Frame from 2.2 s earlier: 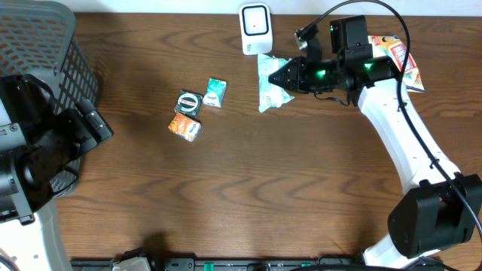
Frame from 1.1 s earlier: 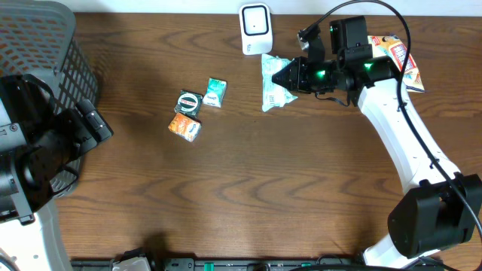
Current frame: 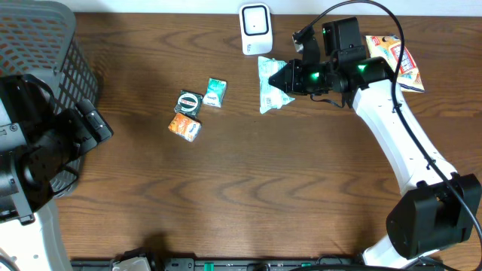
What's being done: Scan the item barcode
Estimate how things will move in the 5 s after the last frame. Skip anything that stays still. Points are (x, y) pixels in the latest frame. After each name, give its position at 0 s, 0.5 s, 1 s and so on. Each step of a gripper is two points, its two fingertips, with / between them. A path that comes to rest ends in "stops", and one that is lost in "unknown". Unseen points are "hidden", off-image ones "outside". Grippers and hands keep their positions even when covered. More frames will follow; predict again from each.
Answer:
mint green wipes packet: (274, 84) (275, 84) (288, 91) (288, 102) (287, 112) (287, 118) (288, 123) stops
robot's right gripper: (271, 81)/(271, 81) (273, 81)/(273, 81) (286, 88)/(286, 89) (294, 111)/(295, 111) (281, 124)/(295, 118) (258, 132)/(267, 128) (258, 115)/(276, 109) (286, 102)/(303, 100) (282, 97)/(303, 93) (282, 116)/(297, 114) (286, 127)/(292, 126)

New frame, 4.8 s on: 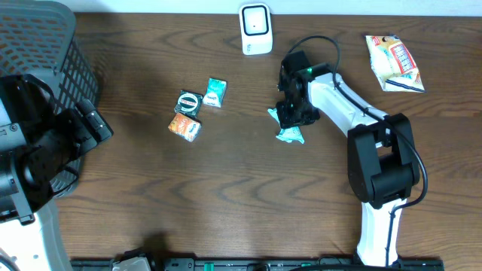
mint green wipes packet: (288, 123) (288, 123) (277, 86) (273, 42) (271, 9) hidden hidden hidden (256, 10) (321, 30) (386, 51)
robot's right gripper: (283, 126)/(295, 124) (288, 126)/(289, 125) (276, 89)/(277, 89) (267, 50)/(268, 50) outside outside (254, 1)/(255, 0) (255, 12)/(256, 11) (258, 11)/(259, 10) outside (410, 44)/(412, 44)

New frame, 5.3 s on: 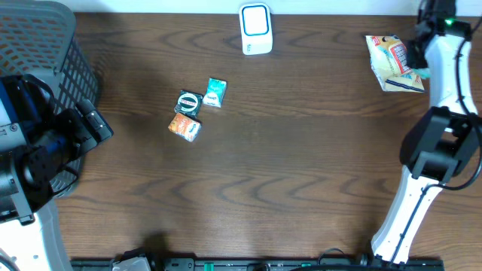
mint green wipes packet: (429, 64) (450, 92) (455, 102) stops
small teal tissue pack: (215, 93) (215, 93) (215, 93) (215, 93) (215, 93) (215, 93) (215, 93) (215, 93) (215, 93) (217, 94) (249, 110)
robot's right gripper: (431, 60)/(432, 60) (438, 90)/(452, 92) (422, 63)/(456, 69) (341, 19)/(372, 25) (238, 61)/(263, 58) (212, 76)/(227, 76) (216, 77)/(233, 79) (217, 78)/(234, 80) (215, 82)/(230, 85) (221, 96)/(227, 97) (256, 114)/(256, 114)

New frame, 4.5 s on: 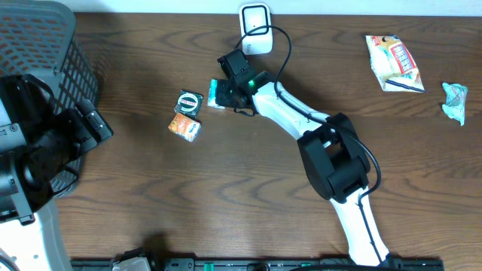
small teal tissue pack: (218, 94) (251, 111) (263, 126) (264, 127) (264, 127) (264, 127) (264, 127) (264, 127) (261, 125) (262, 116) (271, 115)
robot's right gripper: (223, 97)/(227, 98) (258, 115)/(258, 115) (260, 117)/(279, 118) (263, 115)/(293, 115) (262, 128)/(292, 125) (268, 121)/(299, 121) (265, 120)/(283, 121) (267, 131)/(274, 131) (267, 130)/(267, 130) (271, 118)/(271, 118) (277, 120)/(277, 120)

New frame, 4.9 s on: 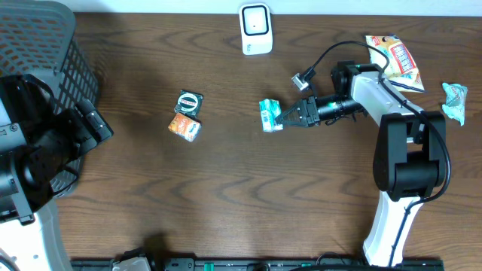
small teal tissue pack: (271, 115) (270, 114) (280, 123) (282, 127) (279, 127) (279, 127) (279, 127) (279, 127) (279, 127) (279, 127) (275, 111)
robot's right gripper: (277, 120)/(277, 120) (277, 119)/(277, 119) (289, 129)/(289, 129) (282, 130)/(296, 132) (281, 124)/(297, 127) (279, 120)/(298, 123) (273, 123)/(291, 125) (272, 121)/(289, 124) (278, 117)/(293, 120) (280, 128)/(281, 128) (276, 108)/(276, 108)

